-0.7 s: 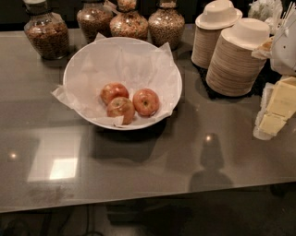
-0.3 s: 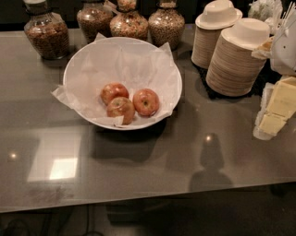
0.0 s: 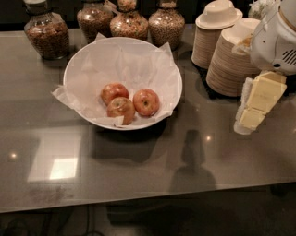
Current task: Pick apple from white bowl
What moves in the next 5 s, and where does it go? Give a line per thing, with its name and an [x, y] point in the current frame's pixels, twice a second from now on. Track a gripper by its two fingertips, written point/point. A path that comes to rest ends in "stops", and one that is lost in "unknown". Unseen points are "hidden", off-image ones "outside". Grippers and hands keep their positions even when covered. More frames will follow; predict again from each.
robot gripper with yellow fingers: [242, 130]/[235, 50] [203, 121]/[190, 39] [184, 117]/[172, 37] [171, 115]/[164, 39] [154, 110]/[151, 43] [146, 104]/[144, 55] [144, 104]/[144, 62] [145, 108]/[147, 67] [146, 113]/[147, 74] [144, 118]/[146, 80] [142, 120]/[144, 85]

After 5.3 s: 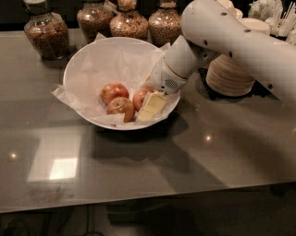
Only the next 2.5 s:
red apple: [146, 101] [146, 102] [146, 98] [148, 89] [147, 70] [145, 55]
robot gripper with yellow fingers: [140, 121]/[142, 88] [139, 118]/[142, 92] [141, 115]/[143, 88] [143, 106]/[144, 78] [142, 90]/[142, 56] [142, 78]/[138, 41]

